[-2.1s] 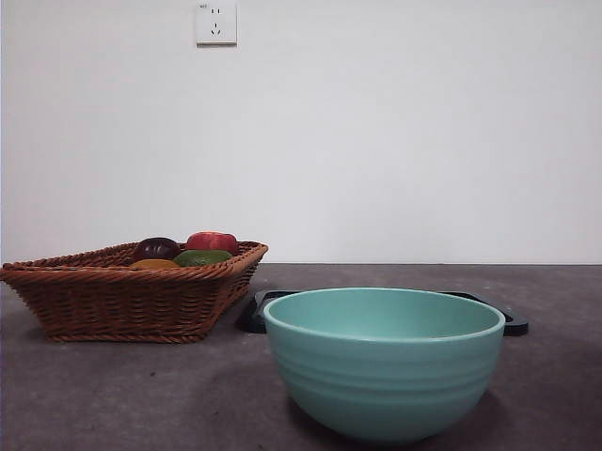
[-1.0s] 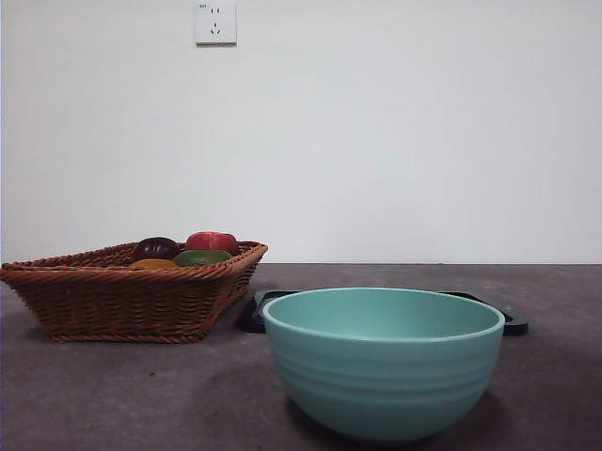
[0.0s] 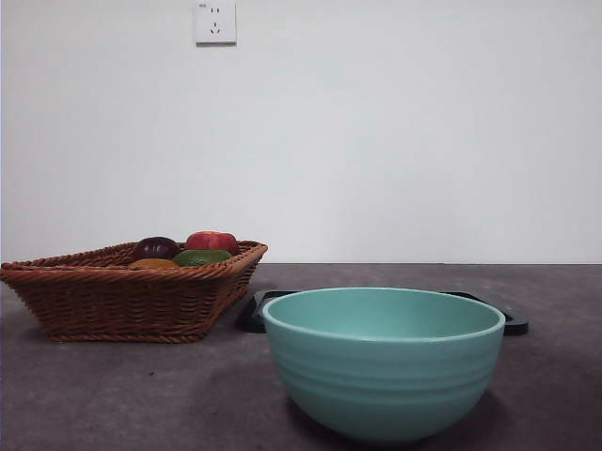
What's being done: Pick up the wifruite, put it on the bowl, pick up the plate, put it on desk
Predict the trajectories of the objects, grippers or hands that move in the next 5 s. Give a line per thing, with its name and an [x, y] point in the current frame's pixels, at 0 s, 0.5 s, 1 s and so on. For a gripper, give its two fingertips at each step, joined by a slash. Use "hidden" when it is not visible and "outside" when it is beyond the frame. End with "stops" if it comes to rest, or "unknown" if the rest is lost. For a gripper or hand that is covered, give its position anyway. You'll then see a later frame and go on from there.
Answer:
orange fruit: [153, 281] [153, 281] [153, 281] [153, 281] [153, 281] [153, 281] [153, 281] [153, 281] [143, 238] [121, 152] [134, 57]
left gripper: outside outside outside outside [39, 47]/[127, 0] [35, 72]/[125, 13] [70, 184]/[160, 161] [106, 267]/[191, 257] [104, 249]/[183, 247] [91, 150]/[163, 159] [95, 58]/[185, 58]

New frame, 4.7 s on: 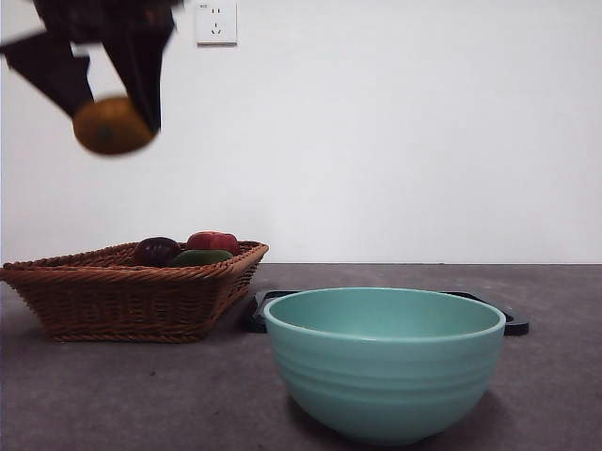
orange fruit: [114, 125] [142, 27] [307, 168] [367, 295] [371, 342] [372, 352] [374, 356] stops
left gripper: [87, 120]/[157, 133] [99, 31]/[198, 25] [263, 177]/[365, 174] [321, 304]/[425, 310] [323, 350]/[426, 359] [319, 342]/[454, 345] [315, 329]/[481, 326] outside outside outside outside

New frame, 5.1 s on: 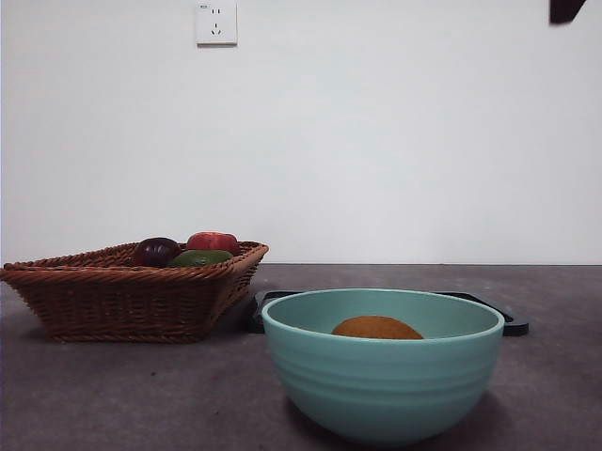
orange fruit: [376, 357] [376, 357] [376, 357] [382, 356] hidden hidden [350, 277] hidden hidden hidden hidden
teal bowl: [383, 365] [383, 365] [383, 365] [388, 366] [375, 302] [357, 258] [354, 279] [355, 285] stops
right gripper: [559, 23]/[600, 61] [497, 179]/[597, 210] [451, 306]/[572, 324] [457, 355]/[511, 354] [445, 291]/[458, 286] [414, 246]/[422, 244] [402, 253]/[421, 252] [402, 178]/[480, 186] outside outside outside

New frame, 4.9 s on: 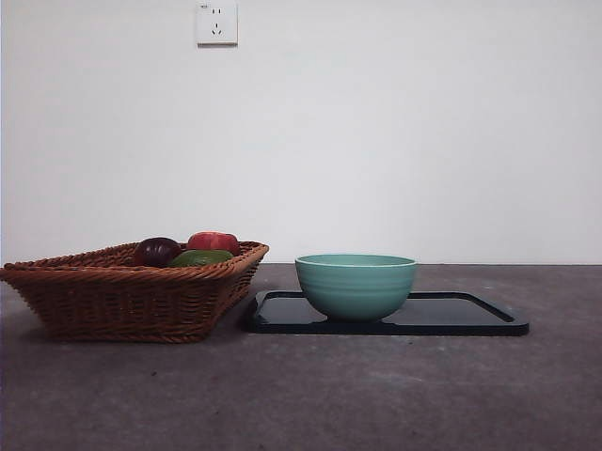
left gripper: outside outside outside [304, 82]/[420, 13] [326, 146]/[426, 105] [325, 218]/[413, 198] [313, 249]/[397, 242] [313, 264]/[395, 260] [318, 279]/[394, 277] [328, 291]/[387, 289] [336, 272]/[387, 269]

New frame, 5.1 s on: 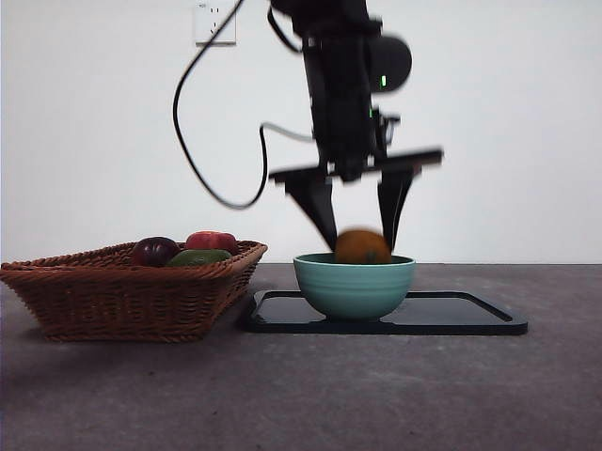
orange fruit: [362, 251] [375, 143] [382, 89] [286, 58] [173, 107] [129, 183] [142, 244] [144, 279] [145, 281] stops
left gripper: [338, 256]/[390, 254] [347, 151]/[404, 140] [356, 99]/[413, 85] [258, 60]/[320, 54] [144, 105]/[208, 110] [101, 182]/[163, 189] [117, 245]/[175, 249] [120, 281]/[174, 284] [109, 285]/[184, 288] [103, 204]/[191, 201] [83, 48]/[168, 8]

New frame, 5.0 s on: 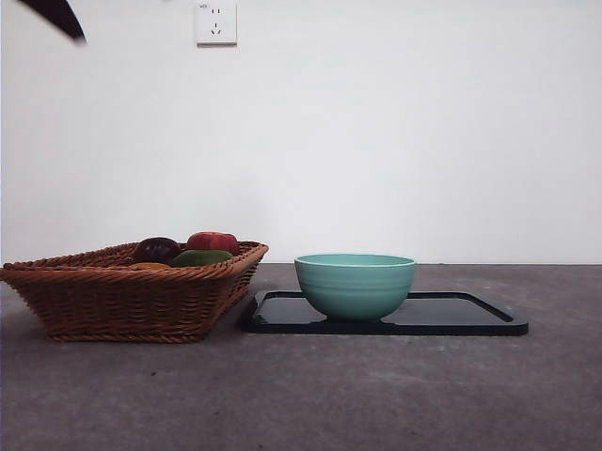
teal bowl: [355, 286] [355, 286] [355, 286] [355, 286] [355, 286] [355, 286] [355, 286] [355, 286] [355, 286] [362, 286] [386, 181]
right gripper: outside outside outside outside outside [509, 46]/[600, 80] [398, 126]/[499, 155] [362, 219]/[453, 238] [383, 270]/[431, 276] [409, 288]/[417, 290] [444, 166]/[455, 164]

